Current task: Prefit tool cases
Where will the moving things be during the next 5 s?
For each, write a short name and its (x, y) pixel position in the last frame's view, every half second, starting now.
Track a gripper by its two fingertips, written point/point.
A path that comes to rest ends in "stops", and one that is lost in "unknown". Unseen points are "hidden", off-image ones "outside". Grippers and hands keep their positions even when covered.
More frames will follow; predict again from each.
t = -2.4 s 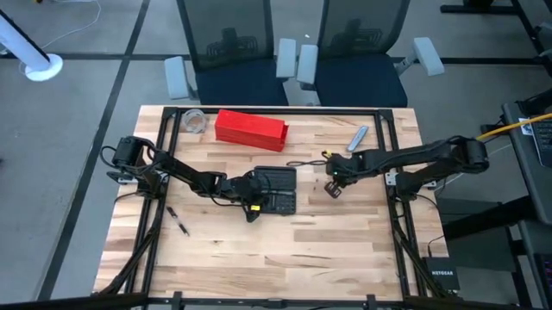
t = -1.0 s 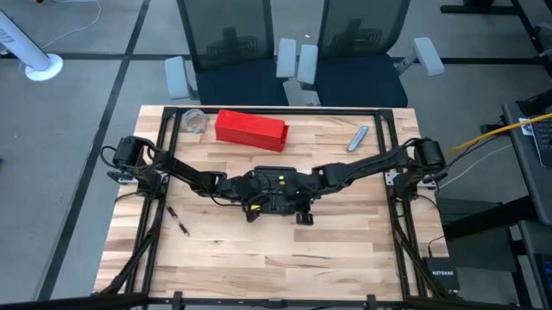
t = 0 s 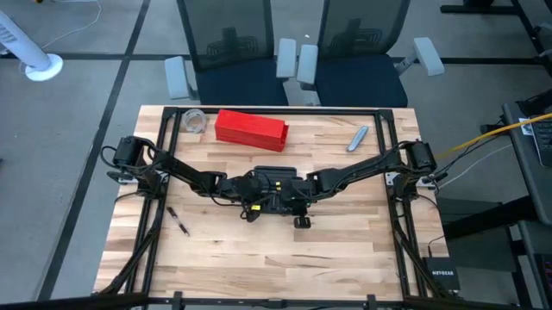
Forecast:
robot's right gripper: (288, 212)/(287, 207) (288, 212)/(288, 209) (286, 210)/(286, 210) (312, 185)/(312, 185) (334, 179)/(334, 179) (331, 180)/(334, 177) (302, 194)/(303, 188) (286, 211)/(286, 205) stops

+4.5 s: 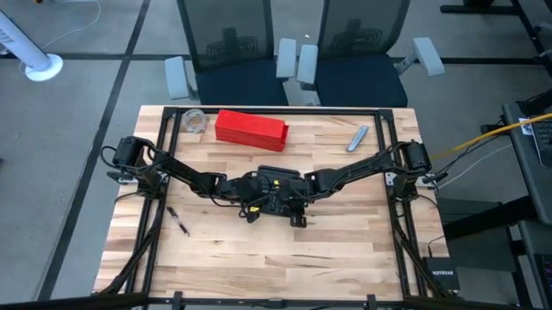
open black tool case: (277, 191) (279, 192) (278, 190) (281, 187) (283, 188) (289, 192) stops
robot's left gripper: (268, 200)/(268, 200) (268, 200)/(268, 200) (269, 200)/(269, 200) (276, 197)/(276, 197) (279, 202)/(279, 202) (278, 207)/(278, 207) (278, 192)/(278, 192) (274, 174)/(274, 174) (271, 169)/(271, 169) (267, 178)/(267, 178) (264, 202)/(264, 202)
robot's right gripper: (286, 213)/(286, 207) (287, 209)/(287, 208) (289, 204)/(289, 204) (288, 203)/(288, 203) (284, 203)/(284, 203) (312, 190)/(312, 190) (333, 187)/(333, 187) (327, 188)/(331, 183) (313, 208)/(314, 206) (309, 208)/(309, 208) (310, 196)/(310, 196)

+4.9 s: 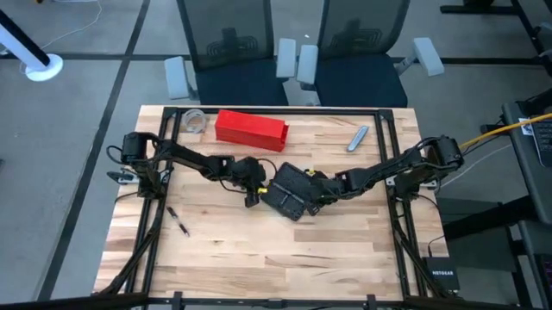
robot's left gripper: (265, 197)/(265, 197) (262, 212)/(262, 212) (257, 208)/(257, 208) (269, 195)/(269, 195) (275, 199)/(275, 199) (278, 201)/(278, 201) (278, 201)/(278, 201) stops
robot's right gripper: (311, 198)/(311, 198) (306, 193)/(306, 193) (310, 195)/(311, 194) (306, 207)/(306, 202) (302, 213)/(301, 205) (301, 212)/(301, 205) (300, 212)/(300, 206) (300, 210)/(300, 210) (296, 208)/(296, 208) (314, 188)/(314, 188) (330, 188)/(330, 187)

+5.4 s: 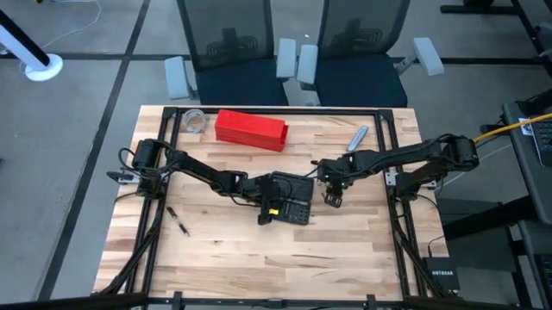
robot's right gripper: (328, 194)/(331, 185) (304, 209)/(305, 201) (301, 212)/(301, 205) (301, 209)/(301, 208) (316, 198)/(316, 197) (333, 178)/(333, 178) (323, 190)/(327, 184) (301, 203)/(302, 194) (305, 210)/(305, 200) (302, 220)/(302, 212) (306, 219)/(306, 214)

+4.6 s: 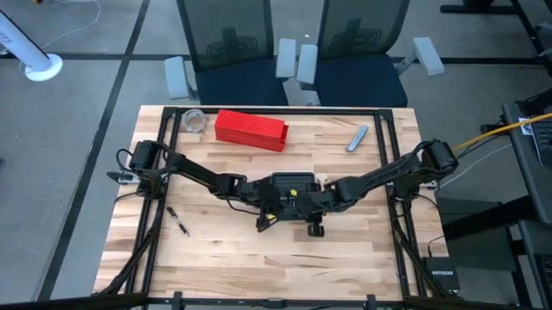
robot's right gripper: (302, 217)/(302, 212) (306, 216)/(306, 212) (306, 215)/(305, 211) (305, 219)/(305, 215) (304, 218)/(303, 214) (305, 216)/(305, 215) (312, 199)/(312, 198) (334, 178)/(335, 175) (315, 194)/(320, 184) (303, 217)/(302, 208) (307, 211)/(307, 205)

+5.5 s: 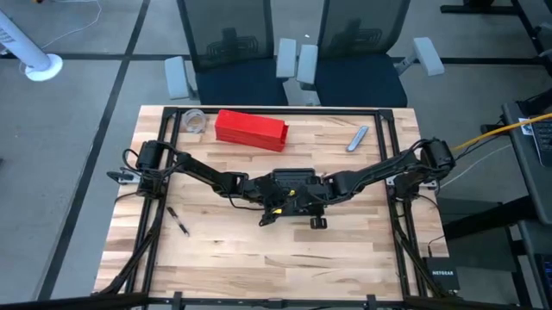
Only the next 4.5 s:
robot's right gripper: (305, 210)/(305, 205) (306, 209)/(305, 204) (305, 209)/(304, 206) (306, 198)/(306, 198) (331, 177)/(332, 176) (310, 193)/(312, 185) (306, 211)/(306, 204) (304, 207)/(304, 200) (304, 207)/(304, 200) (303, 202)/(303, 202)

